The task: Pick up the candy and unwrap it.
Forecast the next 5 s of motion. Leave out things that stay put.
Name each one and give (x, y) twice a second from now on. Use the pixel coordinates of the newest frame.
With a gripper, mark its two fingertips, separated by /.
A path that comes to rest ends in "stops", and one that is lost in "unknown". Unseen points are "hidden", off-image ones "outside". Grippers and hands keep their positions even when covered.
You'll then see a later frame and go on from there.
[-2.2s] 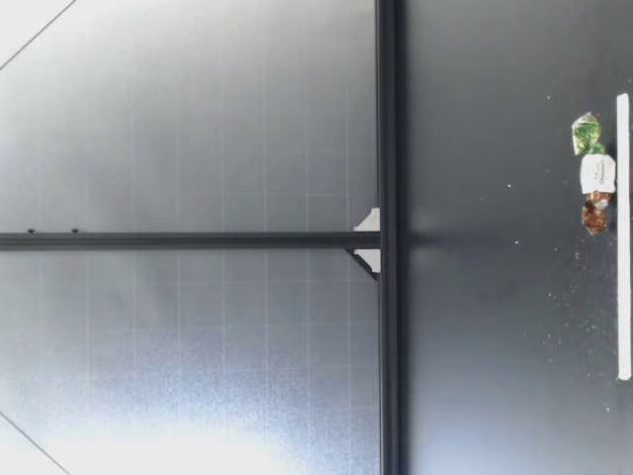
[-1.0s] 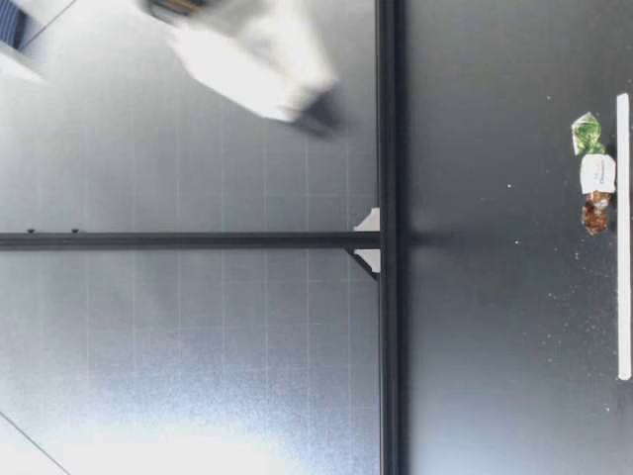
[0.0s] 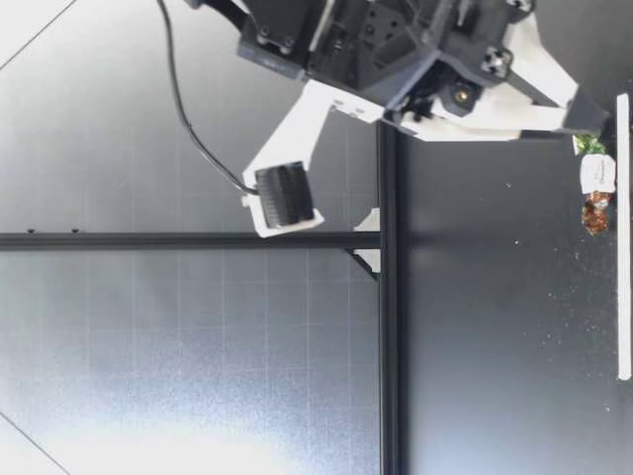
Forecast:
candy in green, white and brown wrapper: (595, 173) (595, 173) (447, 189) (324, 214) (265, 240) (258, 251) (262, 254) (251, 253) (230, 248) (228, 243) (239, 242)
robot's left gripper: outside outside outside (236, 387)/(252, 422) (227, 312)/(254, 332) (231, 294)/(250, 305) (234, 298)/(234, 298) (236, 318)/(236, 318) (223, 286)/(223, 286) (226, 308)/(226, 308) (230, 295)/(230, 295)
robot's right gripper: (586, 114)/(536, 126) (584, 119)/(566, 123) (468, 138)/(468, 138) (307, 144)/(307, 144) (259, 171)/(259, 171) (254, 183)/(254, 183) (253, 183)/(253, 183) (248, 165)/(248, 165) (235, 187)/(235, 187) (209, 159)/(209, 159) (218, 171)/(219, 171)

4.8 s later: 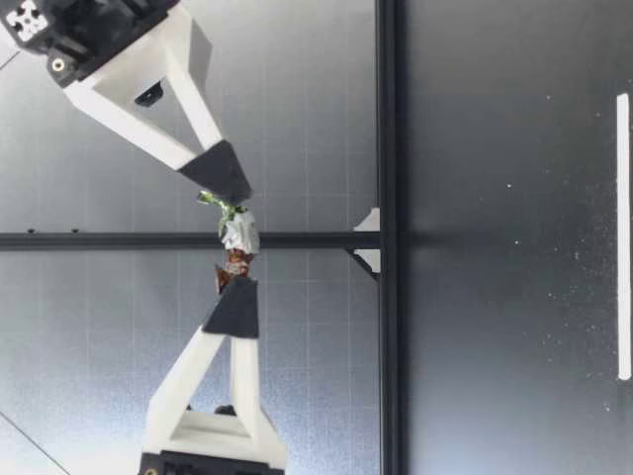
candy in green, white and brown wrapper: (234, 240) (245, 244) (252, 246) (250, 246) (247, 247) (249, 251) (254, 255) (271, 263) (289, 271) (284, 257) (308, 237)
robot's left gripper: (233, 288)/(233, 288) (236, 306)/(236, 306) (242, 310)/(242, 310) (233, 309)/(233, 309) (230, 309)/(230, 309) (231, 309)/(231, 309) (268, 303)/(266, 315) (278, 291)/(252, 298) (294, 283)/(271, 282) (351, 286)/(340, 276) (314, 306)/(307, 312)
robot's right gripper: (216, 179)/(216, 179) (222, 167)/(235, 170) (156, 212)/(177, 210) (200, 224)/(209, 223) (207, 228)/(211, 228) (209, 228)/(209, 228) (201, 232)/(201, 232) (244, 251)/(243, 251) (238, 256)/(238, 256) (226, 242)/(225, 242) (256, 223)/(256, 223)

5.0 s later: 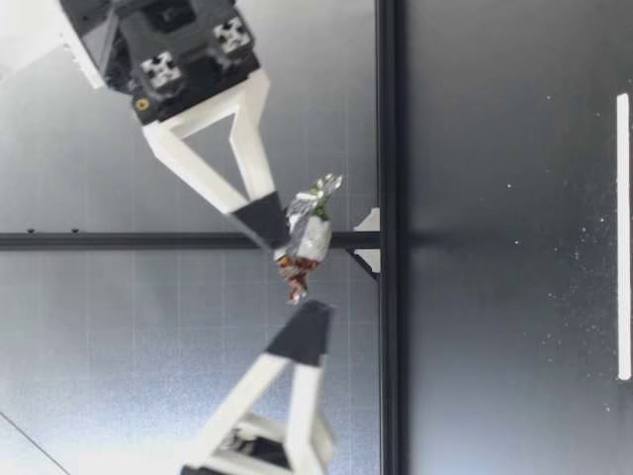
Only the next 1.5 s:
candy in green, white and brown wrapper: (308, 237) (389, 206) (470, 174) (552, 142)
robot's left gripper: (314, 306)/(307, 312) (262, 303)/(259, 309) (246, 300)/(243, 307) (198, 300)/(195, 305)
robot's right gripper: (256, 223)/(256, 223) (254, 214)/(254, 214) (256, 213)/(244, 217) (167, 174)/(176, 178)

